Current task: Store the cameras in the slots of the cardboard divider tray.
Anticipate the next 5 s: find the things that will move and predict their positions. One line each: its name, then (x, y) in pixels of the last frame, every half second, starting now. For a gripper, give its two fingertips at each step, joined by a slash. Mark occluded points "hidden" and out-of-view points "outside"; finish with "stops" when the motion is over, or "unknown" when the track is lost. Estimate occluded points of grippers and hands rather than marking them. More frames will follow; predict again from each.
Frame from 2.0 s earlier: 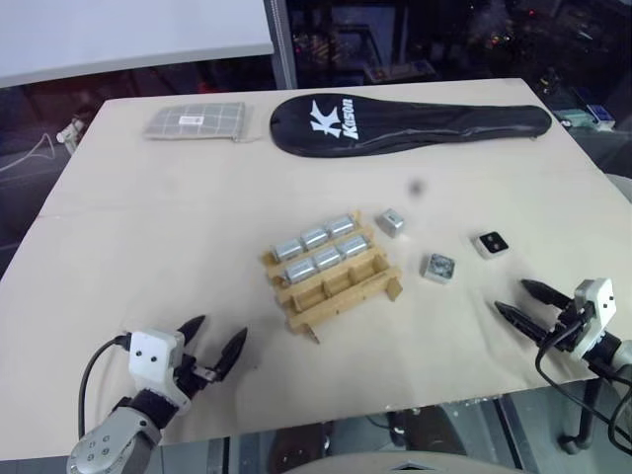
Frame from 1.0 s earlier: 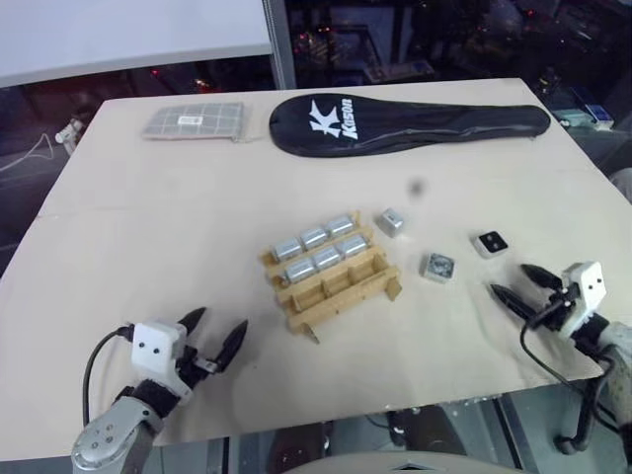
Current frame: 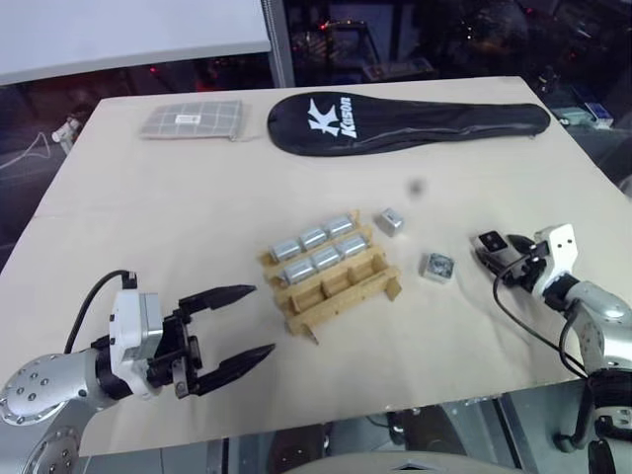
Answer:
small silver camera with black face: (491, 245) (486, 237) (395, 252) (345, 267) (334, 276) (321, 279) (306, 284) stops
small silver camera with grey face: (438, 268) (438, 268) hidden hidden hidden hidden (438, 268) (438, 268) (438, 268) (438, 268) (451, 258)
left gripper: (256, 287)/(275, 345) (253, 270)/(279, 317) (292, 245)/(317, 279) (320, 243)/(344, 275) (334, 259)/(345, 278) (321, 261)/(336, 276) (306, 270)/(321, 287) (311, 277)/(326, 293) (304, 268)/(326, 308) (278, 222)/(301, 268) (273, 225)/(290, 276)
right gripper: (475, 250)/(507, 235) (472, 246)/(497, 229) (388, 265)/(395, 233) (346, 282)/(341, 247) (340, 291)/(330, 255) (370, 296)/(374, 238) (449, 330)/(451, 279) (462, 326)/(464, 276) (467, 331)/(466, 276) (433, 286)/(451, 252) (423, 272)/(452, 244)

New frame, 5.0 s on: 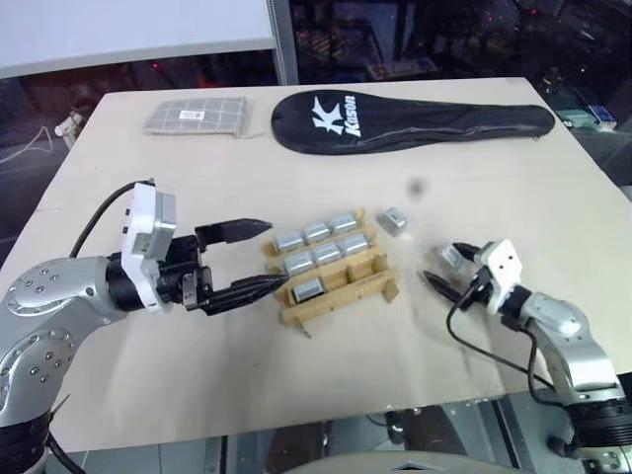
small silver camera with grey face: (451, 258) (427, 252) (423, 255) (422, 249) (411, 227) (363, 238) (349, 237) (344, 240) (340, 238) (333, 257) (332, 267)
left gripper: (273, 225)/(290, 276) (279, 227)/(295, 277) (278, 231)/(296, 280) (283, 231)/(301, 280) (305, 232)/(322, 276) (338, 224)/(354, 256) (338, 229)/(354, 261) (336, 229)/(350, 244) (332, 230)/(346, 246) (324, 248)/(339, 266) (323, 258)/(338, 277)
right gripper: (423, 272)/(452, 244) (424, 263)/(451, 238) (413, 271)/(437, 245) (402, 258)/(425, 233) (394, 240)/(412, 208) (359, 257)/(355, 210) (346, 257)/(337, 209) (336, 260)/(331, 213) (369, 277)/(374, 219) (450, 313)/(456, 257) (494, 325)/(499, 272)

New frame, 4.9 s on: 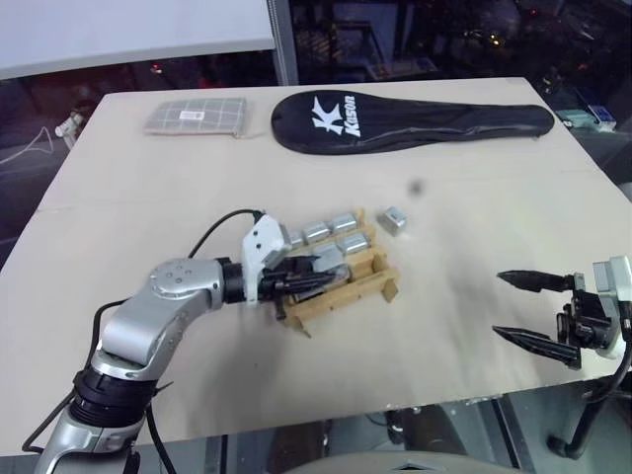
small silver camera: (391, 222) (391, 222) (391, 222) (391, 222) (391, 222) (390, 222) (387, 219) (382, 223) (370, 241) (357, 260) (358, 265)
left gripper: (322, 257)/(337, 276) (327, 264)/(341, 281) (332, 262)/(347, 280) (333, 246)/(352, 284) (298, 236)/(317, 282) (261, 232)/(280, 280) (238, 233)/(263, 279) (232, 237)/(258, 283) (232, 241)/(257, 288) (231, 245)/(255, 294) (230, 246)/(255, 295)
right gripper: (492, 327)/(497, 275) (505, 317)/(510, 262) (509, 316)/(512, 261) (509, 314)/(513, 260) (445, 270)/(462, 231) (388, 233)/(414, 207) (376, 231)/(398, 209) (382, 230)/(390, 216) (375, 249)/(375, 232) (367, 268)/(359, 248) (373, 273)/(358, 230)

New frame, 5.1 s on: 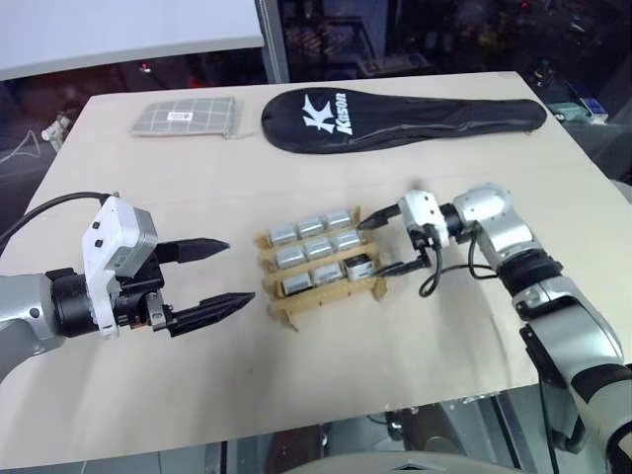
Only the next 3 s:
left gripper: (230, 245)/(255, 294) (235, 244)/(260, 292) (237, 245)/(261, 293) (238, 246)/(262, 295) (240, 246)/(264, 294) (238, 252)/(263, 298) (233, 278)/(263, 314)
right gripper: (374, 275)/(357, 226) (370, 285)/(352, 235) (373, 277)/(358, 240) (375, 269)/(364, 245) (375, 264)/(366, 247) (393, 279)/(377, 239) (464, 288)/(465, 248)

